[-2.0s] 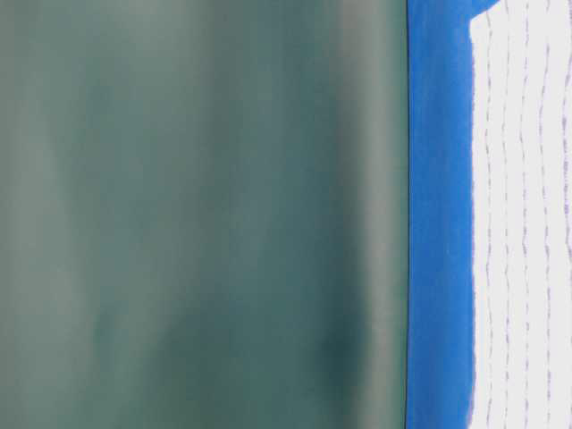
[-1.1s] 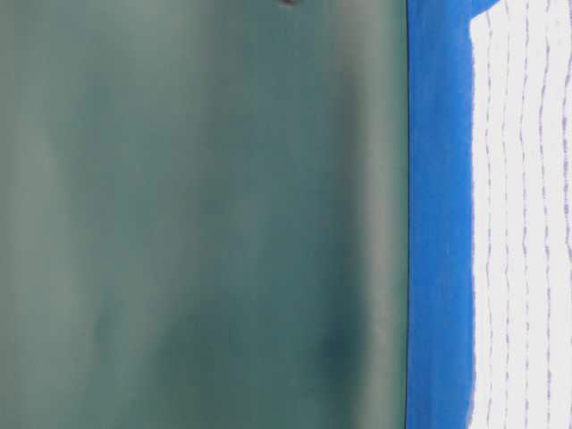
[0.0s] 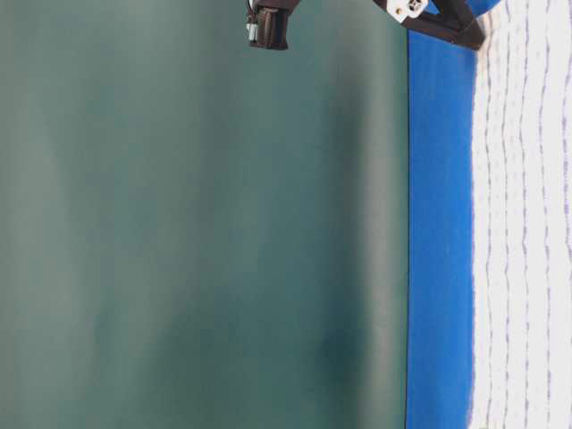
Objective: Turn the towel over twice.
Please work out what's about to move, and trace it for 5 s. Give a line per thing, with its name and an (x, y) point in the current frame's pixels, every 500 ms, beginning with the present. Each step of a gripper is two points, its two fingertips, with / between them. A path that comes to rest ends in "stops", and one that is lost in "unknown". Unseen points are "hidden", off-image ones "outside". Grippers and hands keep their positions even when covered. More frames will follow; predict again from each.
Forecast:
white towel with blue stripes: (534, 219) (531, 220) (506, 222) (386, 227) (270, 226) (321, 222) (441, 214) (515, 223) (527, 222) stops
right gripper: (477, 48)/(484, 38) (471, 46)/(476, 39) (422, 47)/(426, 41) (262, 41)/(266, 36) (137, 32)/(143, 26) (152, 24)/(157, 18) outside outside outside outside outside
left gripper: outside outside (433, 424)/(439, 427) (210, 401)/(218, 406) (125, 413)/(137, 416) (154, 408)/(164, 410) outside outside outside outside outside

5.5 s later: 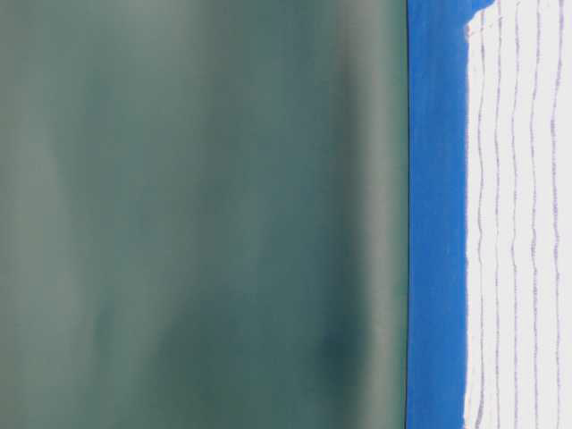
white towel with blue stripes: (530, 222) (530, 222) (530, 222) (530, 222) (530, 222) (517, 222) (499, 222) (436, 222) (325, 224) (306, 227) (387, 225)
right gripper: outside outside outside (426, 36)/(433, 28) (465, 43)/(470, 35) (451, 44)/(456, 36) (422, 43)/(426, 36) (316, 40)/(321, 34) (183, 34)/(188, 28) (168, 26)/(174, 19) (244, 4)/(249, 0)
left gripper: outside outside outside outside (477, 404)/(488, 413) (449, 402)/(459, 410) (413, 399)/(422, 405) (290, 384)/(299, 390) (174, 389)/(184, 393) (168, 395)/(178, 400) (248, 414)/(260, 419)

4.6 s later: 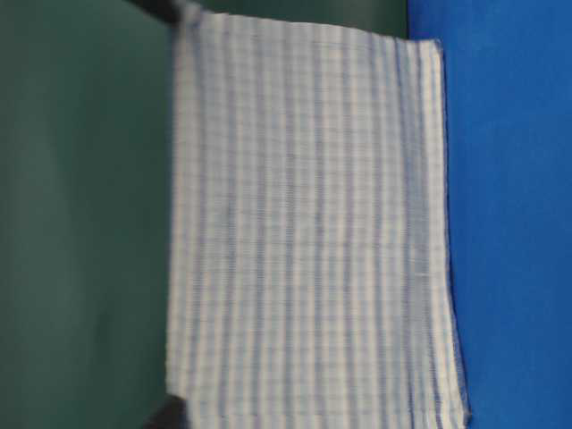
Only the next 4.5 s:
white towel with blue stripes: (310, 227) (419, 225) (515, 225) (528, 224) stops

